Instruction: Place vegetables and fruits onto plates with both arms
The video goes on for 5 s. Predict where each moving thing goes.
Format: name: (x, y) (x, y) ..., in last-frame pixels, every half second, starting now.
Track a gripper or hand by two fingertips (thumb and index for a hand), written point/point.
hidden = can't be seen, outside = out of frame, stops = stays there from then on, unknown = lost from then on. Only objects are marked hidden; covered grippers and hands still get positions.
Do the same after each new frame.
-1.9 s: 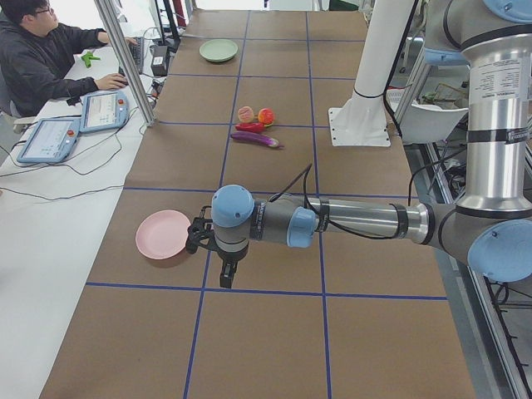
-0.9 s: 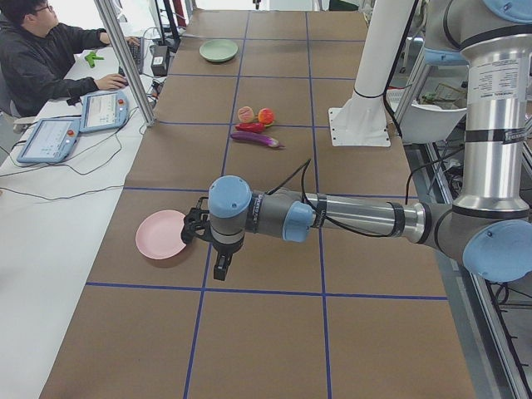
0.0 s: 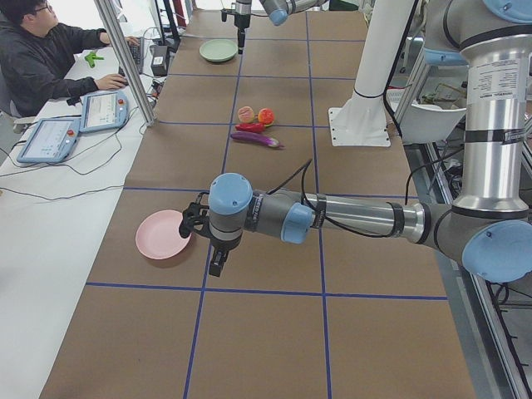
pink peach: (246, 115) (246, 115) (246, 115) (246, 115) (246, 115) (236, 102) (225, 87) (217, 73) (219, 61) (222, 48) (224, 47)
hand on the right: (130, 43)/(139, 42) (113, 45)/(120, 47) (127, 43)/(136, 44) stops
robot's right gripper: (240, 57)/(240, 50) (244, 89)/(244, 79) (242, 110)/(241, 98) (244, 117)/(243, 105) (247, 120)/(245, 107) (248, 121)/(246, 110) (236, 109)/(235, 99) (216, 73)/(214, 65) (220, 50)/(217, 43) (224, 47)/(221, 41) (221, 42)/(220, 36)

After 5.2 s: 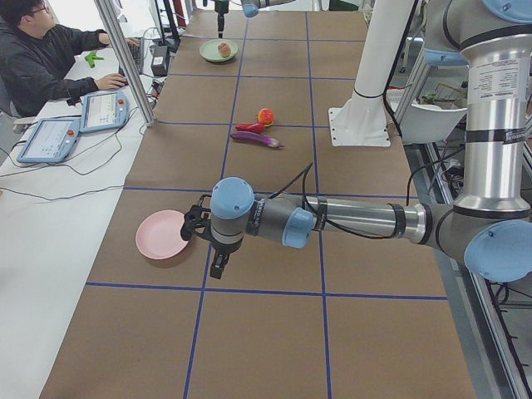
red pomegranate: (266, 116) (266, 116) (266, 116) (266, 116) (266, 116) (266, 116) (266, 116) (244, 92) (224, 70) (222, 54) (221, 38)
hand on the left: (119, 76)/(127, 79) (75, 53)/(79, 51) (30, 30)/(32, 24) (3, 15)/(2, 7) outside outside outside outside outside outside outside
hand on the right: (130, 43)/(139, 42) (94, 30)/(96, 27) (59, 17)/(54, 12) (37, 8)/(27, 3) outside outside outside outside outside outside outside
robot's right gripper: (220, 40)/(220, 35) (225, 56)/(226, 50) (247, 88)/(248, 78) (260, 113)/(261, 102) (263, 119)/(264, 108) (266, 122)/(266, 110) (265, 123)/(265, 114) (248, 108)/(248, 99) (223, 73)/(222, 65) (214, 49)/(211, 43) (221, 41)/(218, 36)

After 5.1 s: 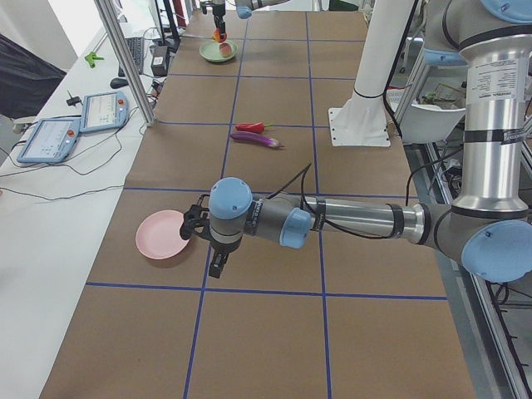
robot's left gripper: (218, 271)/(229, 243) (218, 271)/(229, 243) (214, 266)/(226, 238) (205, 256)/(216, 228) (205, 234)/(218, 209) (209, 186)/(218, 165) (227, 155)/(233, 138) (240, 143)/(244, 128) (248, 143)/(252, 130) (255, 143)/(258, 132) (257, 143)/(260, 133)
robot's right gripper: (222, 41)/(219, 35) (225, 40)/(222, 33) (223, 33)/(220, 27) (238, 15)/(237, 8) (259, 4)/outside stops

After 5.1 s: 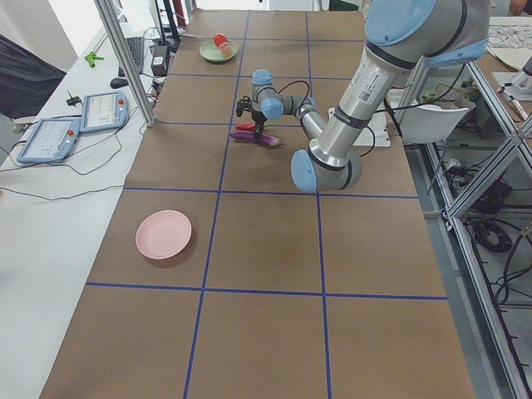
purple eggplant: (256, 139) (244, 134) (210, 159) (173, 189) (162, 207) (168, 218) (174, 229) stops
robot's left gripper: (257, 143)/(260, 133) (247, 139)/(249, 134) (208, 147)/(211, 141) (165, 191)/(171, 185) (163, 222)/(169, 216) (158, 220)/(173, 204) (173, 176)/(181, 159) (209, 136)/(212, 121) (236, 129)/(237, 115) (246, 132)/(246, 120) (251, 132)/(251, 123)

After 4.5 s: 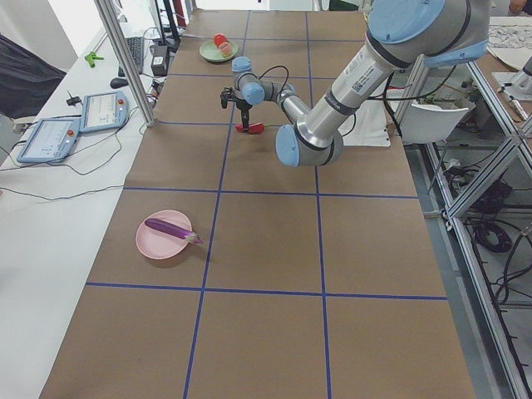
red chili pepper: (251, 127) (249, 126) (247, 125) (231, 123) (186, 140) (161, 180) (161, 229) (161, 239) (161, 244) stops
robot's left gripper: (246, 132)/(246, 120) (251, 132)/(251, 123) (252, 131)/(252, 127) (235, 127)/(236, 123) (183, 141)/(186, 137) (151, 188)/(156, 184) (158, 234)/(165, 227) (154, 239)/(171, 224) (163, 243)/(176, 221) (212, 255)/(219, 229) (249, 276)/(250, 247)

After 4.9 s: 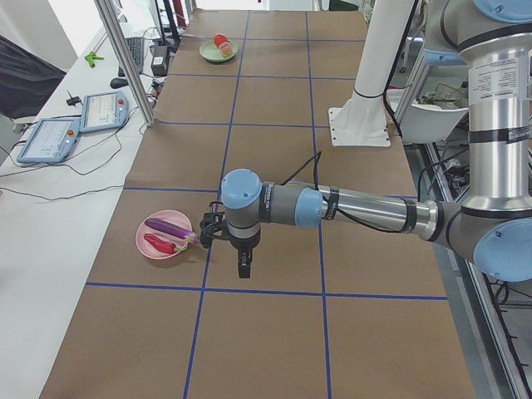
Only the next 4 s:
hand on the left: outside outside outside outside outside outside (116, 78)/(125, 81) (105, 71)/(113, 73) (93, 64)/(100, 66)

